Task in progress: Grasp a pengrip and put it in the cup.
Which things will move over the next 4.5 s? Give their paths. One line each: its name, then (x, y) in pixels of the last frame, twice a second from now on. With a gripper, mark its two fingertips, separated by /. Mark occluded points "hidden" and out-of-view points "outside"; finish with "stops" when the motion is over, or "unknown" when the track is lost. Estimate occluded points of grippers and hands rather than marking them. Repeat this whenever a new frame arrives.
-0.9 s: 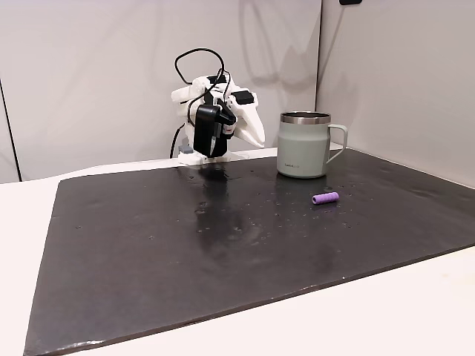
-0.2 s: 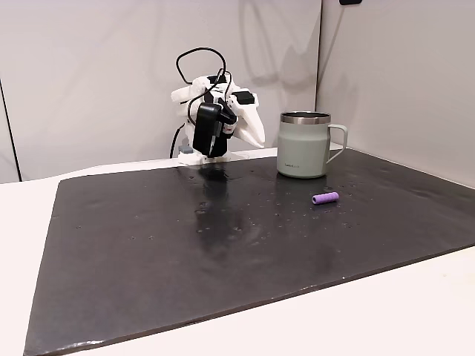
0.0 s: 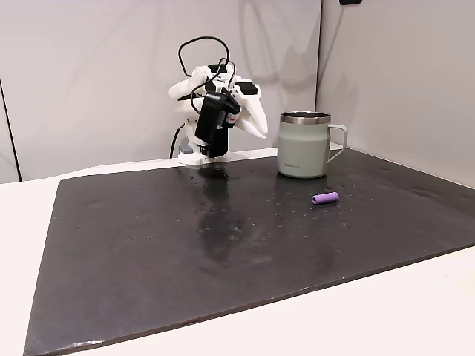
purple pen grip: (325, 198) (325, 198) (325, 198) (325, 198) (325, 198) (325, 198) (324, 183) (315, 152) (307, 121) (301, 96)
white robot gripper: (265, 138)/(266, 134) (287, 93)/(293, 82) (306, 111)/(316, 103) (311, 151)/(324, 153) (315, 182)/(329, 190) (318, 198)/(329, 207) (318, 185)/(323, 188) (311, 153)/(315, 156) (304, 122)/(308, 124) (298, 97)/(302, 99)

